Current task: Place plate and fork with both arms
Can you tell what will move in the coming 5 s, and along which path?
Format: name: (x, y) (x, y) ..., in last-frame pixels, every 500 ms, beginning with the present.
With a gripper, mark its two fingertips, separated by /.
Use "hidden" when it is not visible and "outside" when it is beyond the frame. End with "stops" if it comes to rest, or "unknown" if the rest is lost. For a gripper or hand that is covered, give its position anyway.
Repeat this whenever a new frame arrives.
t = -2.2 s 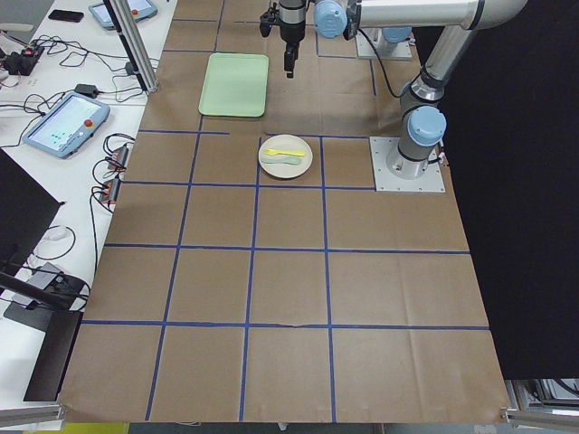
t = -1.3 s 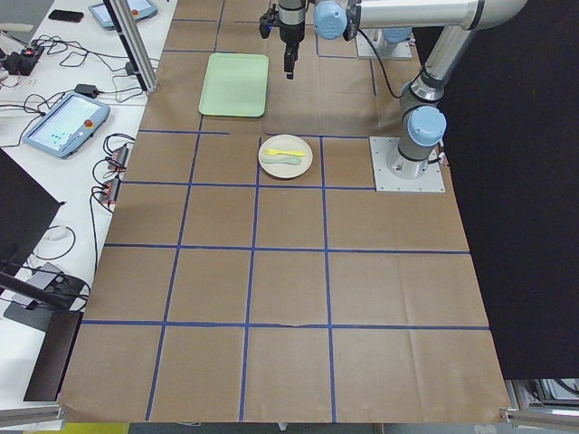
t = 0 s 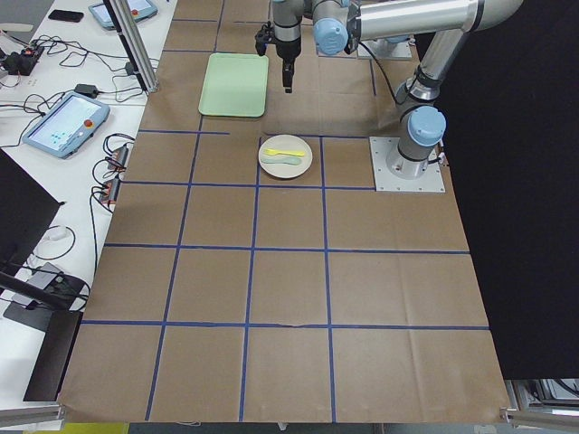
cream round plate: (285, 156) (285, 156) (285, 156) (285, 156) (285, 156) (285, 156) (284, 155) (284, 154) (274, 140) (257, 115) (242, 93)
yellow plastic fork: (284, 153) (284, 153) (284, 153) (284, 153) (284, 153) (284, 153) (283, 152) (283, 151) (273, 137) (256, 112) (242, 92)
pale green spoon: (282, 160) (282, 160) (282, 160) (282, 160) (282, 160) (282, 160) (282, 159) (281, 158) (271, 144) (254, 118) (241, 99)
robot's left gripper: (289, 93)/(291, 75) (291, 134)/(291, 114) (274, 160)/(277, 139) (274, 185)/(278, 163) (276, 184)/(279, 165) (278, 183)/(280, 167) (280, 178)/(281, 172) (280, 176)/(281, 174) (278, 171)/(278, 170) (261, 143)/(261, 143) (231, 108)/(232, 107)

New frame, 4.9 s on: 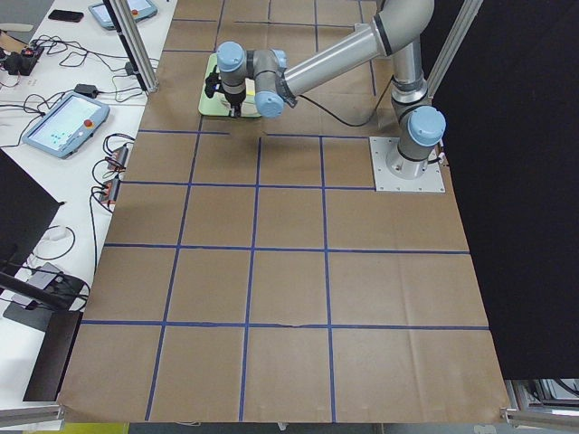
cream round plate: (243, 95) (236, 88) (232, 82) (234, 83) stops
yellow plastic fork: (242, 92) hidden hidden hidden hidden hidden hidden hidden hidden (236, 80) (236, 80)
pale green spoon: (241, 99) hidden hidden hidden hidden hidden (233, 85) stops
robot's left gripper: (237, 115)/(238, 114) (220, 99)/(221, 98) (222, 100)/(222, 99) (224, 98)/(224, 98) (225, 97)/(225, 97) (227, 99)/(228, 98) (225, 97)/(230, 83) (239, 69)/(245, 51) (271, 48)/(275, 31) (289, 65)/(293, 49) (285, 73)/(288, 56)
robot's right gripper: outside outside outside outside outside outside outside outside outside (246, 13)/(249, 0) (231, 44)/(233, 30)

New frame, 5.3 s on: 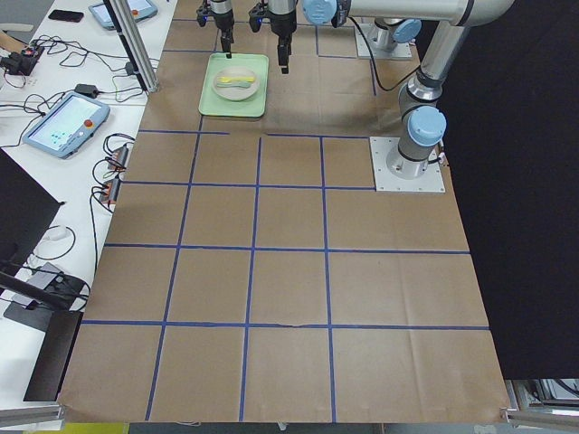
robot's right gripper: (229, 58)/(231, 44) (226, 71)/(228, 59) (230, 77)/(231, 69) (237, 80)/(238, 72) (238, 80)/(239, 72) (239, 81)/(239, 73) (239, 82)/(240, 75) (239, 83)/(240, 76) (239, 83)/(240, 77) (239, 81)/(239, 79) (237, 78)/(238, 76)

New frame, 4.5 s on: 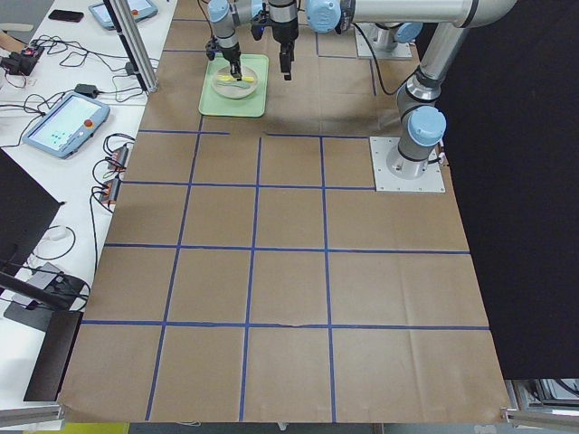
yellow plastic fork: (235, 79) (235, 71) (234, 64) (234, 56) (236, 53) (235, 57) stops
robot's right gripper: (239, 81)/(239, 79) (237, 79)/(238, 76) (238, 68)/(239, 65) (236, 56)/(237, 54) (240, 56)/(240, 53) (239, 62)/(239, 60) (236, 59)/(238, 51) (238, 37)/(240, 24) (251, 8)/outside outside outside

